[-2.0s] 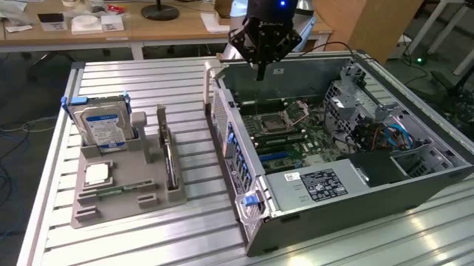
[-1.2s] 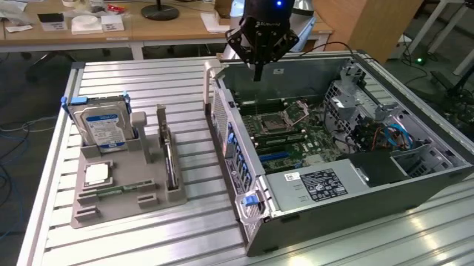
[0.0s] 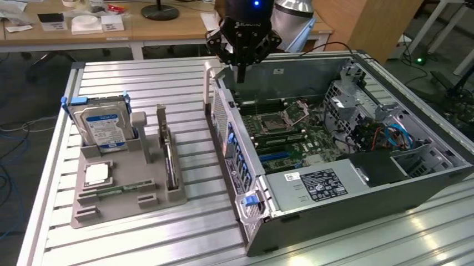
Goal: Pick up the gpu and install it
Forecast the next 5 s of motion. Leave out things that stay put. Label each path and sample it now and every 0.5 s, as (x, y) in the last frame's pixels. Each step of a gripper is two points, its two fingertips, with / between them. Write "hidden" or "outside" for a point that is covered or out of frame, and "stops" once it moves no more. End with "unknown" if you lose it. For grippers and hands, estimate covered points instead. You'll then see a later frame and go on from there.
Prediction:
gripper: (238, 80)/(238, 81) (229, 82)/(228, 82) (219, 83)/(218, 83) (212, 85)/(212, 85) (209, 87)/(209, 87) (206, 89)/(205, 90) (202, 92)/(202, 92) (197, 94)/(197, 94) (189, 96)/(188, 96) (179, 98)/(179, 98) (169, 99)/(169, 99)

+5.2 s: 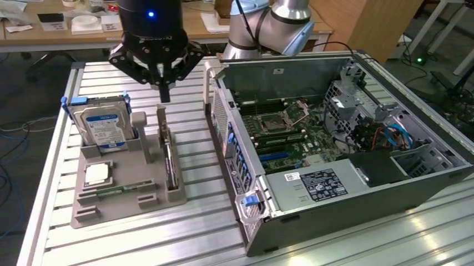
gripper: (164, 100)/(164, 100) (154, 101)/(154, 101) (151, 102)/(150, 102) (151, 102)/(150, 102) (151, 102)/(150, 102) (152, 102)/(149, 102) (160, 101)/(141, 102) (165, 99)/(135, 102) (169, 99)/(131, 103) (169, 100)/(131, 105) (169, 102)/(132, 107)

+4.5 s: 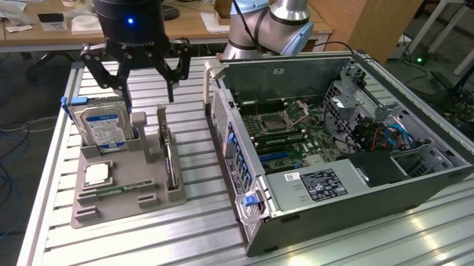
gripper: (169, 100)/(131, 105) (169, 102)/(132, 107) (169, 104)/(133, 109) (171, 107)/(135, 112) (172, 109)/(136, 115) (174, 112)/(135, 118) (174, 115)/(136, 121) (174, 119)/(137, 125) (175, 122)/(138, 128) (175, 125)/(138, 131) (175, 127)/(139, 133)

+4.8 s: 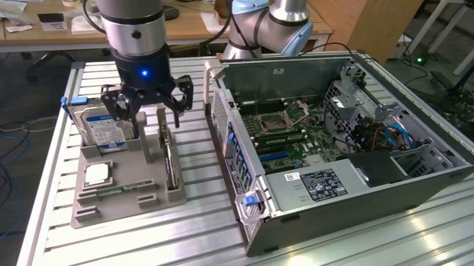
gripper: (175, 126)/(139, 132) (175, 129)/(140, 135) (175, 132)/(141, 138) (176, 135)/(141, 141) (176, 138)/(142, 144) (177, 141)/(143, 147) (177, 144)/(144, 150) (177, 147)/(145, 153) (178, 150)/(145, 157) (178, 153)/(146, 160) (179, 156)/(147, 162)

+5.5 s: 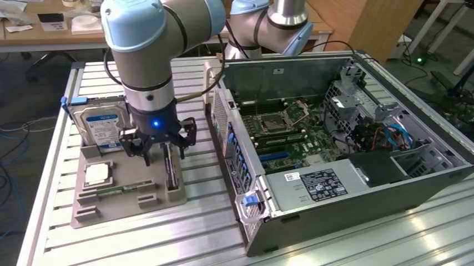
gripper: (180, 158)/(149, 163) (181, 158)/(150, 163) (181, 158)/(150, 164) (183, 159)/(152, 164) (181, 160)/(153, 165) (180, 161)/(155, 165) (178, 162)/(158, 165) (177, 162)/(160, 165) (175, 163)/(162, 165) stops

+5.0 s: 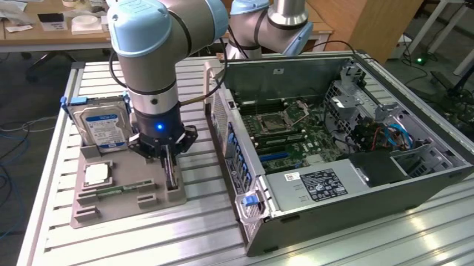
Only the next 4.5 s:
graphics card: (169, 157) (169, 157) (168, 154) (167, 150) (166, 144) (165, 138) (163, 130) (161, 122) (160, 113) (159, 107)
gripper: (173, 164)/(164, 165) (173, 164)/(164, 165) (172, 160)/(164, 162) (172, 155)/(163, 157) (171, 149)/(162, 150) (170, 142)/(160, 143) (169, 134)/(159, 135) (168, 125)/(158, 127) (167, 117)/(156, 118) (166, 108)/(155, 109)

